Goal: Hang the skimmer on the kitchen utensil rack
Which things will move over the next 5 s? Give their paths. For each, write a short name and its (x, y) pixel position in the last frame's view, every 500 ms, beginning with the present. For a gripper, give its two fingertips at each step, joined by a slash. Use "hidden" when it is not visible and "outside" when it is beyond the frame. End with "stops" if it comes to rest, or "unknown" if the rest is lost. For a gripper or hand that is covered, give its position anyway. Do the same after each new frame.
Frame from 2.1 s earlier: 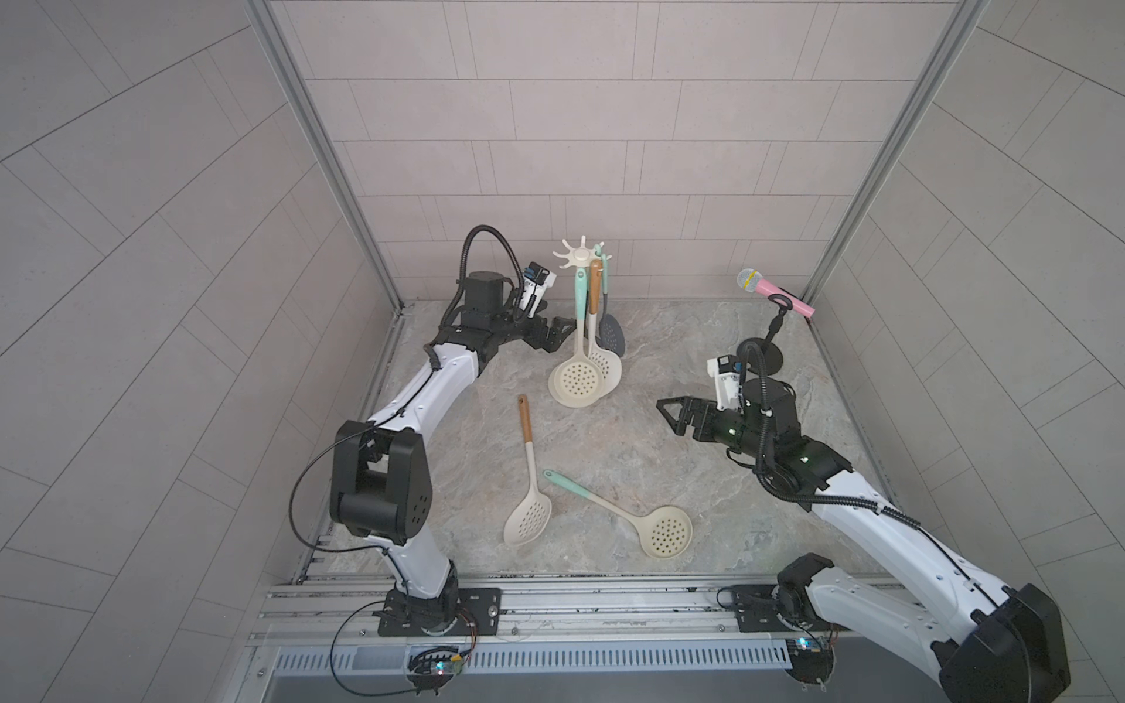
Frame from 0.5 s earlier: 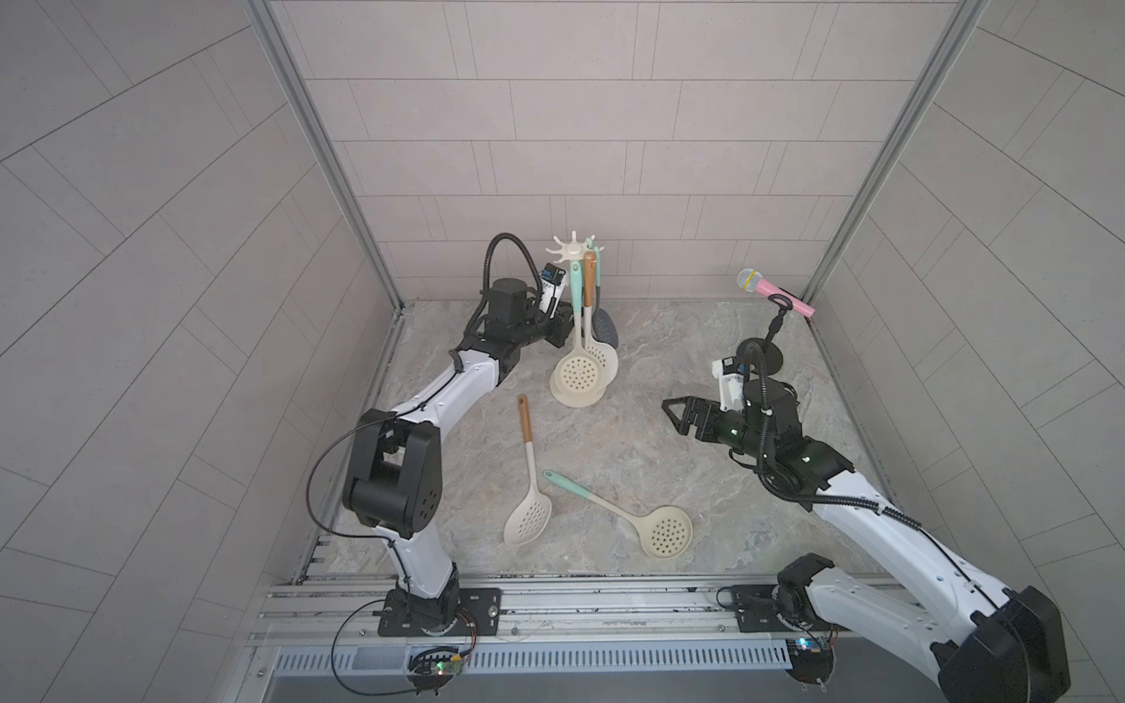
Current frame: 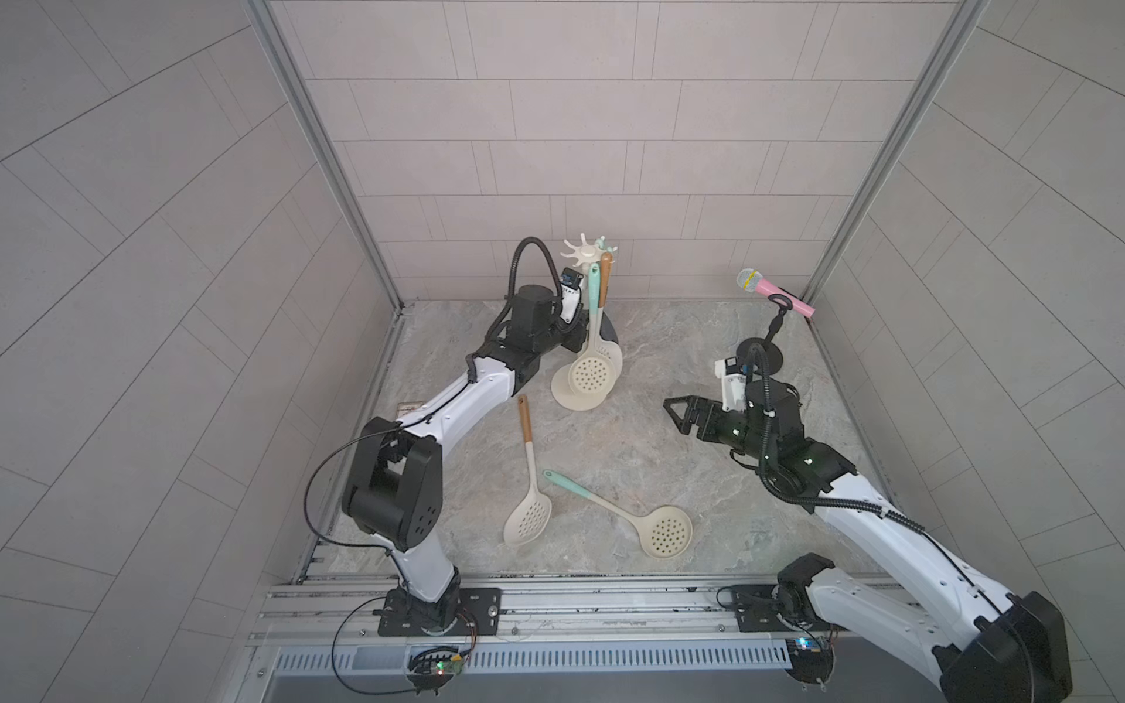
left gripper: (598, 318)/(587, 323) (603, 327)/(591, 330) (599, 327)/(587, 330) (595, 336)/(583, 340) (597, 349)/(585, 353) (577, 365)/(567, 371) (525, 381)/(518, 390) (474, 396)/(468, 409) (466, 402)/(461, 415) (469, 406)/(463, 418) (471, 409)/(466, 420)
right gripper: (663, 406)/(670, 397) (661, 406)/(668, 397) (659, 406)/(666, 399) (653, 411)/(660, 404) (649, 421)/(656, 414) (638, 440)/(645, 432) (613, 467)/(620, 457) (589, 494)/(596, 482) (587, 489)/(594, 478) (592, 477)/(599, 468) (596, 464)/(603, 457)

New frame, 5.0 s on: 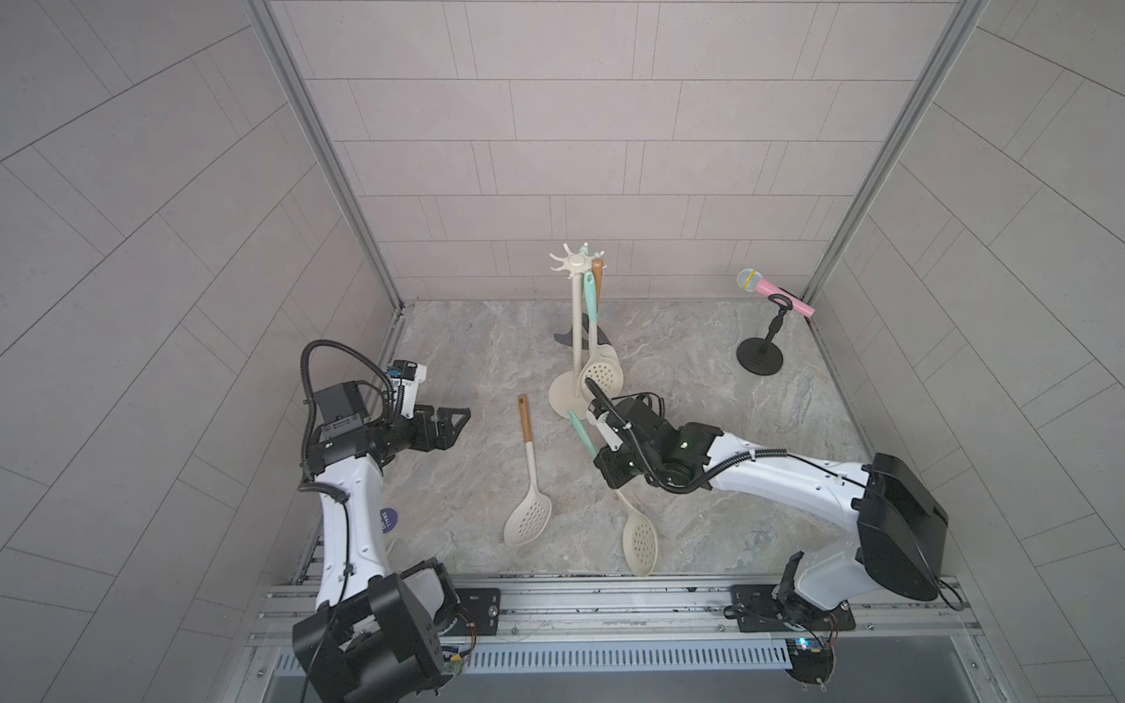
cream skimmer with mint handle: (622, 510) (599, 480) (578, 436) (574, 418) (570, 401) (569, 396) (569, 394) (569, 391) (570, 379) (577, 367) (578, 366)
left gripper: (471, 409)/(466, 420) (471, 409)/(466, 420) (471, 409)/(466, 420) (471, 409)/(466, 420) (471, 409)/(466, 420) (471, 409)/(466, 420) (471, 409)/(466, 420) (471, 409)/(466, 420) (470, 410)/(466, 421) (480, 396)/(477, 406) (508, 357)/(504, 366)
right gripper: (596, 464)/(603, 457) (582, 431)/(589, 425) (568, 380)/(573, 374) (565, 363)/(570, 358) (561, 346)/(567, 341) (562, 342)/(567, 336) (563, 340)/(568, 335) (564, 339)/(569, 333) (565, 340)/(571, 334) (583, 357)/(590, 350) (622, 388)/(627, 380)

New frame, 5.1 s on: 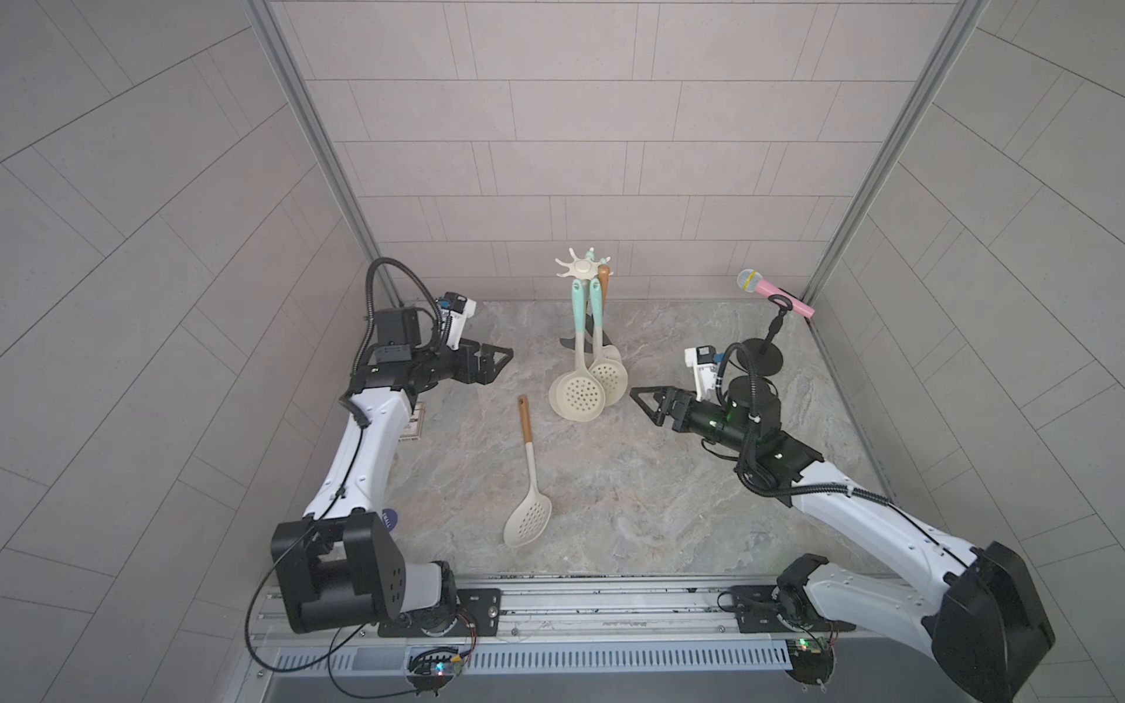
dark grey utensil with mint handle: (592, 318) (592, 318) (592, 318) (590, 318) (587, 318) (584, 318) (578, 317) (572, 317) stops
left gripper: (513, 350)/(510, 359) (554, 327)/(548, 336) (575, 322)/(569, 329) (580, 319)/(574, 327) (585, 317)/(578, 325) (589, 315)/(582, 323) (589, 317)/(580, 324) (589, 318)/(579, 325) (588, 323)/(577, 328) (573, 340)/(561, 346) (520, 361)/(508, 364)
right gripper: (629, 394)/(635, 387) (659, 409)/(666, 402) (672, 415)/(677, 408) (673, 415)/(679, 408) (675, 415)/(681, 408) (677, 415)/(682, 408) (676, 416)/(682, 409) (675, 417)/(682, 410) (674, 419)/(681, 411) (669, 422)/(675, 414) (621, 447)/(626, 439)

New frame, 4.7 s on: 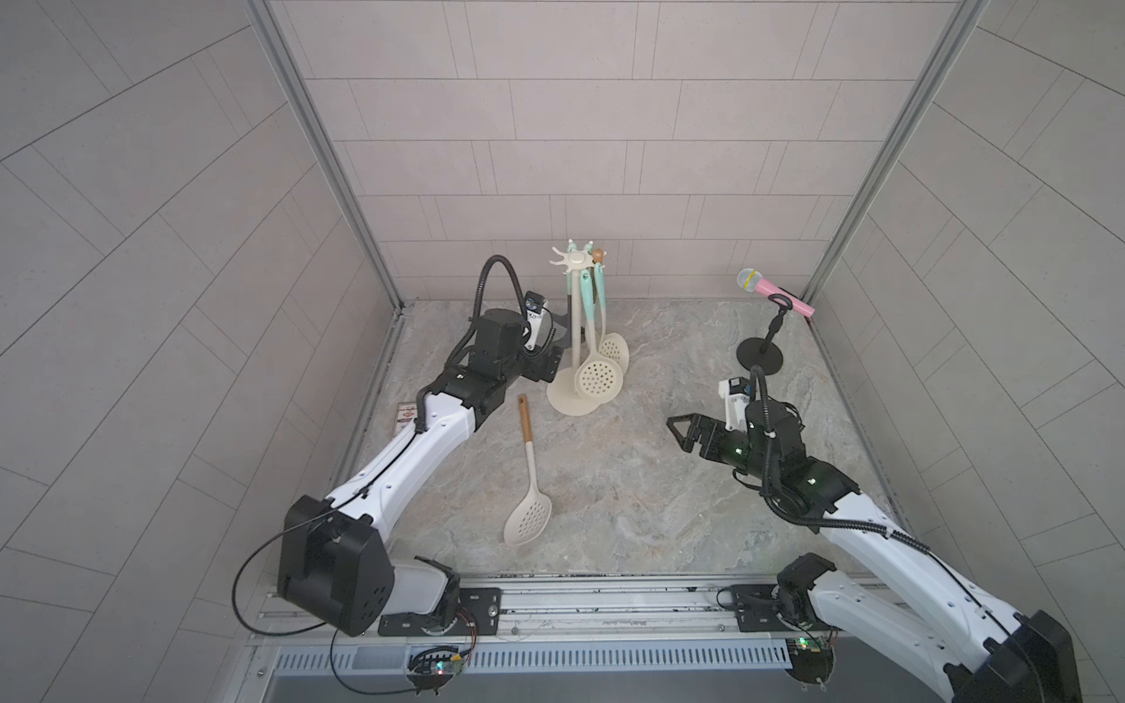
cream skimmer with wooden handle: (529, 487) (529, 487) (529, 487) (526, 489) (527, 486) (525, 460) (510, 429) (492, 431) (478, 445) (469, 459) (468, 462)
left gripper: (564, 348)/(552, 353) (491, 370)/(478, 372) (447, 384)/(435, 383) (446, 386)/(434, 383) (447, 387)/(435, 384) (459, 388)/(451, 388) (471, 389)/(470, 396) stops
right gripper: (666, 424)/(672, 417) (590, 462)/(596, 454) (534, 495)/(539, 487) (526, 507)/(531, 500) (535, 503)/(539, 496) (536, 473)/(539, 467) (523, 441)/(527, 436) (508, 443)/(512, 438) (494, 457)/(497, 452) (485, 470)/(490, 465) (476, 465)/(481, 459)

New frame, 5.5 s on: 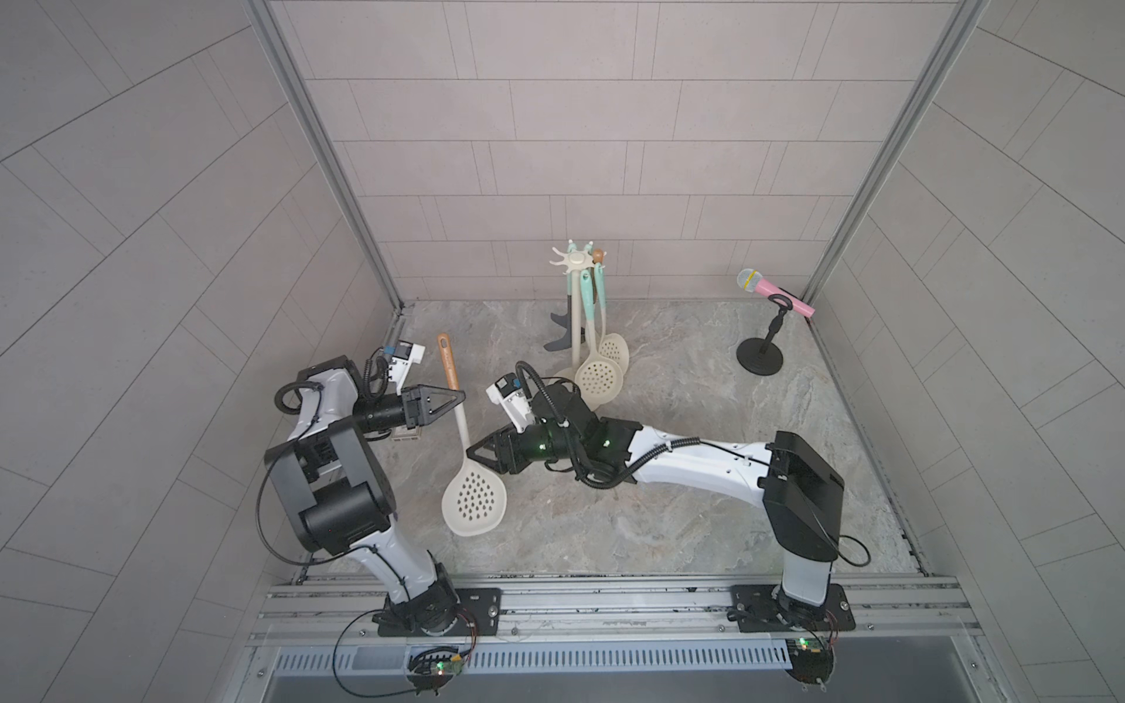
cream skimmer with wooden handle: (468, 462) (468, 463) (479, 462) (525, 450) (555, 440) (566, 431) (568, 424) (574, 418) (577, 408) (571, 408) (566, 405)
left gripper: (466, 392)/(466, 397) (466, 392)/(466, 398) (465, 392)/(465, 399) (450, 385)/(450, 392) (434, 394)/(432, 401) (422, 400)/(420, 408) (420, 402)/(418, 411) (429, 392)/(424, 401) (439, 381)/(430, 385) (449, 382)/(438, 383) (453, 385)/(441, 385)
right gripper: (466, 455)/(471, 448) (455, 452)/(462, 445) (471, 450)/(476, 444) (517, 439)/(523, 434) (547, 428)/(552, 423) (559, 418)/(564, 413) (561, 411)/(567, 405) (567, 405)/(572, 399) (569, 397)/(575, 392) (565, 397)/(571, 392) (560, 394)/(565, 388)

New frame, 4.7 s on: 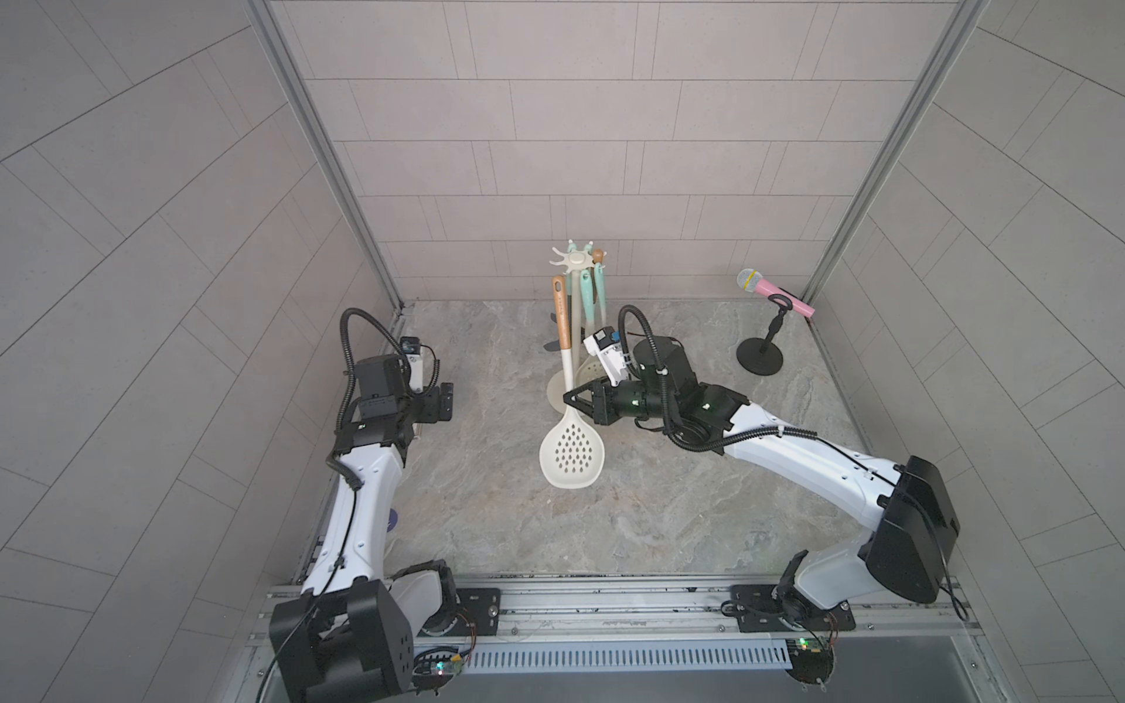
cream skimmer with wooden handle: (568, 411) (565, 401) (564, 395) (560, 390) (562, 373) (566, 357) stops
left gripper: (453, 385)/(441, 385) (453, 385)/(441, 385) (456, 385)/(443, 385) (458, 386)/(446, 386) (460, 387)/(447, 387) (462, 387)/(450, 387) (471, 392)/(458, 392) (489, 402)/(473, 402) (494, 402)/(475, 404) (492, 402)/(473, 402) (489, 392)/(469, 394)
right gripper: (562, 399)/(568, 394) (558, 390)/(563, 385) (559, 384)/(564, 379) (556, 382)/(562, 377) (554, 393)/(561, 386) (562, 415)/(571, 406) (616, 426)/(624, 417) (710, 413)/(719, 406) (747, 427)/(759, 413) (735, 408)/(751, 404) (731, 392)/(747, 392)

